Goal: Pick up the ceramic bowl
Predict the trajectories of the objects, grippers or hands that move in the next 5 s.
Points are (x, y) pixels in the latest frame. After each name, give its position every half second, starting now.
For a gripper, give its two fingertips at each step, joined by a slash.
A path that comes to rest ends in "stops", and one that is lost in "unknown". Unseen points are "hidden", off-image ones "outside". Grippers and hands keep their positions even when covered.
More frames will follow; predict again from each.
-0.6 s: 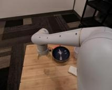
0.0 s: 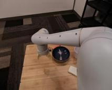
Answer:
robot's right gripper: (39, 58)/(50, 57) (39, 58)/(50, 57) (39, 58)/(50, 57) (39, 58)/(50, 57) (39, 58)/(50, 57) (39, 58)/(50, 57) (40, 58)/(51, 57) (41, 57)/(52, 56) (44, 56)/(54, 53) (46, 56)/(55, 53) (47, 56)/(56, 52)

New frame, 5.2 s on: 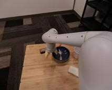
dark blue ceramic bowl: (61, 54) (61, 54) (61, 54) (61, 54) (61, 54) (59, 53) (56, 52) (54, 51) (53, 50) stops
robot's right gripper: (47, 57)/(56, 53) (47, 58)/(56, 53) (48, 58)/(56, 54) (50, 57)/(55, 55) (53, 56)/(53, 55) (51, 54)/(52, 53) (48, 51)/(49, 50) (47, 49)/(47, 48) (46, 47)/(47, 47) stops

